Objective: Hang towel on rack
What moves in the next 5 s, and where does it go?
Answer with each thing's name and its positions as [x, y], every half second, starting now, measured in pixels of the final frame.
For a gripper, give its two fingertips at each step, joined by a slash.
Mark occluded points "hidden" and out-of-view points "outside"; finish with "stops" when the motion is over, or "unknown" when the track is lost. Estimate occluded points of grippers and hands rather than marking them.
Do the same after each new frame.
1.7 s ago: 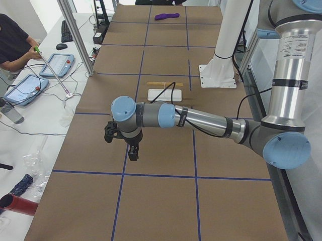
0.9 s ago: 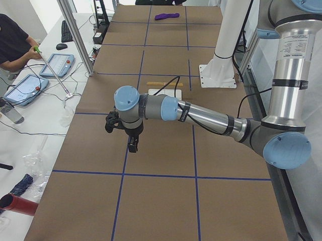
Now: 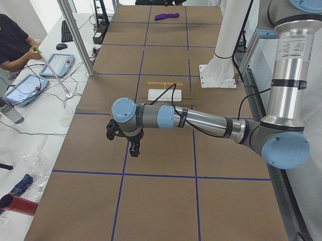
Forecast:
purple towel: [167, 16] [167, 16] [167, 16] [167, 16] [166, 16] [166, 16] [166, 16] [166, 16] [166, 17] [165, 19] [164, 24]
robot's left gripper: [138, 153]/[141, 136] [137, 144]/[141, 127] [138, 141]/[141, 124] [138, 140]/[142, 124] [138, 141]/[142, 124] [138, 140]/[142, 123] [138, 139]/[142, 123] [137, 137]/[142, 120] [133, 128]/[139, 112] [134, 104]/[137, 89] [144, 79]/[142, 67]
robot's right gripper: [166, 6]/[165, 2] [168, 7]/[166, 3] [166, 10]/[165, 5] [166, 14]/[165, 10] [174, 15]/[173, 11] [177, 15]/[177, 12] [177, 15]/[177, 14] [174, 12]/[174, 12] [171, 3]/[171, 2] outside [162, 5]/[162, 5]

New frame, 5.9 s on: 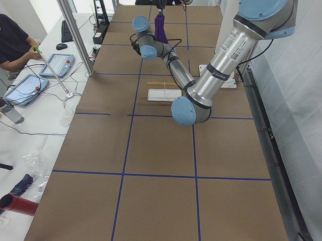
purple towel: [160, 32] [159, 35] [157, 38] [158, 35] [159, 32] [159, 32] [159, 41] [160, 53] [160, 64] [157, 75] [155, 82]
robot's left gripper: [158, 55]/[151, 45] [159, 50]/[151, 41] [157, 49]/[149, 40] [155, 49]/[147, 41] [155, 50]/[150, 45] [155, 49]/[151, 46] [154, 47]/[154, 47] [153, 47]/[153, 47] [155, 50]/[155, 50] [153, 64]/[153, 63] [154, 75]/[154, 74]

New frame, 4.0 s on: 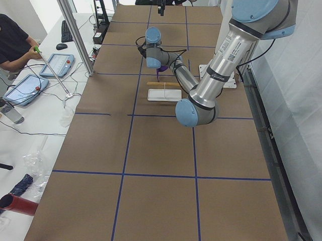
purple towel: [160, 64] [157, 75] [155, 82] [156, 83] [157, 84] stops
robot's left gripper: [155, 50]/[155, 50] [153, 64]/[153, 63] [154, 75]/[154, 74] [153, 82]/[153, 82] [152, 86]/[152, 84] [153, 95]/[148, 85] [149, 107]/[146, 94] [135, 132]/[138, 118] [124, 155]/[132, 141] [125, 165]/[134, 149] [132, 166]/[139, 150]
robot's right gripper: [160, 14]/[162, 16] [159, 16]/[162, 17] [159, 16]/[162, 17] [159, 14]/[161, 16] [159, 14]/[161, 15] [159, 14]/[161, 15] [155, 12]/[159, 12] [154, 7]/[156, 6] [158, 3]/outside outside outside

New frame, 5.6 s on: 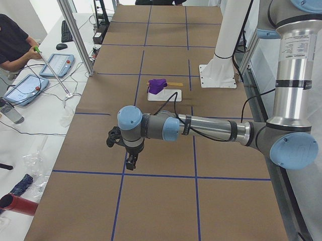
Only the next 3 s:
robot's left gripper: [134, 167]/[140, 150] [135, 165]/[141, 148] [136, 163]/[141, 145] [135, 161]/[141, 144] [132, 157]/[139, 141] [136, 163]/[142, 146] [145, 168]/[150, 151]
robot's right gripper: outside [168, 1]/outside [166, 4]/outside [166, 5]/[165, 1] [166, 5]/[165, 1] [162, 3]/outside [160, 5]/[158, 1]

